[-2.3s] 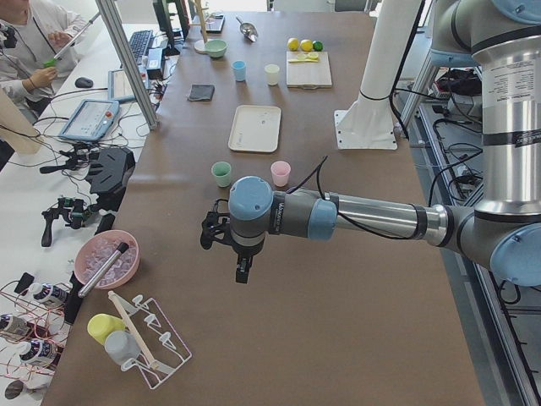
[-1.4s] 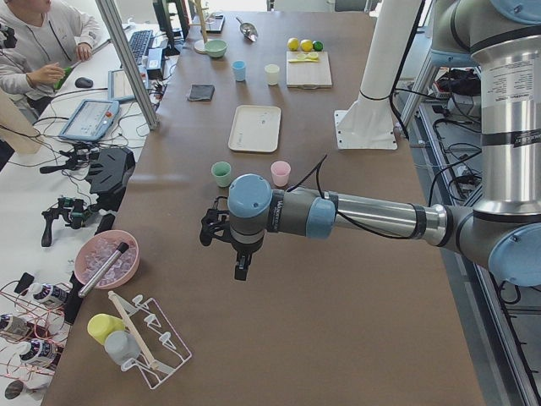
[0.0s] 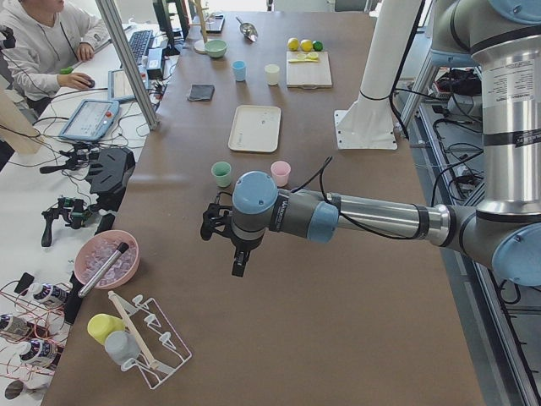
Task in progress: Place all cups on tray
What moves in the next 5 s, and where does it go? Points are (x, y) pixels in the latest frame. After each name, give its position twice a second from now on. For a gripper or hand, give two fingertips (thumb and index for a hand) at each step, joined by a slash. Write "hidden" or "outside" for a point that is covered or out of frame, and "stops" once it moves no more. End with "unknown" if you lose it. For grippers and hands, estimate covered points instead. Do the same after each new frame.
pink cup: (281, 173) (281, 173) (281, 173) (281, 173) hidden hidden hidden hidden (281, 173) (279, 166) (276, 158)
cream cup: (272, 74) (272, 74) (272, 74) (272, 74) (271, 75) (270, 75) (269, 77) (267, 84) (265, 90) (264, 98) (264, 106)
robot's left gripper: (238, 270)/(246, 240) (238, 267)/(245, 237) (237, 267)/(243, 237) (236, 264)/(241, 235) (237, 242)/(240, 215) (245, 209)/(245, 186) (255, 189)/(254, 169) (272, 184)/(272, 165) (278, 186)/(279, 170) (280, 179)/(280, 177) (276, 163)/(276, 162)
robot's right gripper: (270, 11)/(269, 5) (267, 21)/(267, 16) (267, 45)/(267, 39) (268, 60)/(268, 54) (270, 66)/(270, 60) (272, 70)/(272, 65) (268, 71)/(268, 70) (264, 75)/(264, 75) (265, 85)/(265, 85) (264, 96)/(264, 96) (263, 101)/(264, 97)

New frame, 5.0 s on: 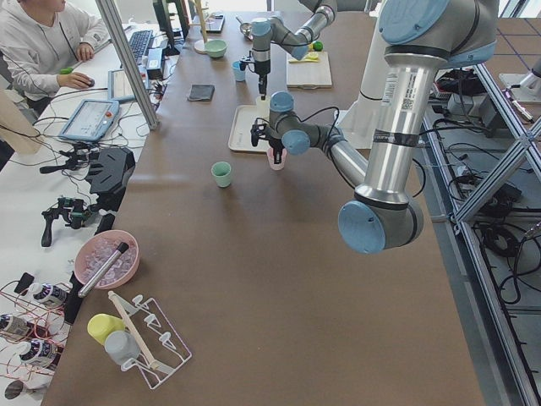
pink cup: (276, 158) (273, 145) (270, 132) (270, 131) (270, 134) (270, 134) (270, 134) (270, 134) hidden hidden hidden
blue cup: (239, 71) (239, 71) (239, 71) (239, 71) (239, 71) hidden hidden (238, 81) (243, 93) (247, 105) (247, 107)
robot's left gripper: (276, 163)/(276, 162) (272, 142)/(272, 141) (269, 134)/(269, 133) (270, 136)/(270, 133) (267, 137)/(266, 124) (252, 138)/(253, 123) (237, 145)/(240, 130) (226, 161)/(232, 146) (215, 175)/(222, 160) (212, 183)/(219, 167) (211, 189)/(218, 174)
robot's right gripper: (263, 101)/(264, 97) (257, 82)/(260, 75) (249, 64)/(251, 58) (241, 57)/(242, 49) (235, 58)/(237, 50) (238, 67)/(240, 58) (239, 72)/(240, 69) (239, 78)/(239, 78) (244, 94)/(244, 93) (249, 104)/(249, 103) (245, 101)/(247, 98)

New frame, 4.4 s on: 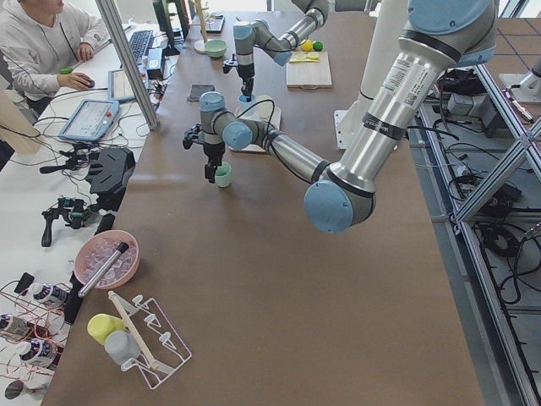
green cup: (221, 174) (224, 169) (226, 164) (228, 157) (236, 139) (240, 129) stops
hand on the left: (85, 78)/(93, 82) (86, 78)/(93, 82) (86, 78)/(94, 83) (86, 79)/(94, 83) (86, 78)/(93, 82) (82, 75)/(89, 80) (73, 69)/(80, 74) (65, 63)/(71, 69) (59, 59)/(65, 65) (56, 56)/(62, 61) (52, 52)/(58, 57)
robot's left gripper: (212, 182)/(219, 167) (211, 189)/(218, 173) (217, 187)/(221, 176) (226, 160)/(226, 160) (237, 135)/(237, 134) (239, 135)/(239, 135) (239, 138)/(240, 130) (225, 144)/(228, 128) (204, 189)/(214, 171) (209, 241)/(223, 219) (220, 252)/(234, 228)
robot's right gripper: (249, 103)/(249, 102) (247, 103)/(248, 101) (238, 80)/(244, 74) (243, 62)/(247, 56) (249, 58)/(251, 51) (250, 58)/(253, 51) (251, 59)/(253, 51) (246, 48)/(247, 41) (249, 32)/(249, 25) (257, 22)/(256, 15) (262, 18)/(260, 11)

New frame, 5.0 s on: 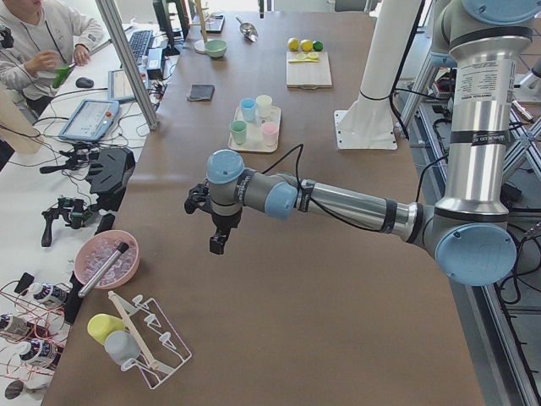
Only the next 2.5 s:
hand on the left: (52, 52)/(58, 57) outside outside (60, 68)/(67, 76) stops
robot's left gripper: (220, 252)/(234, 228) (231, 248)/(241, 223) (235, 255)/(244, 229) (235, 258)/(243, 231) stops

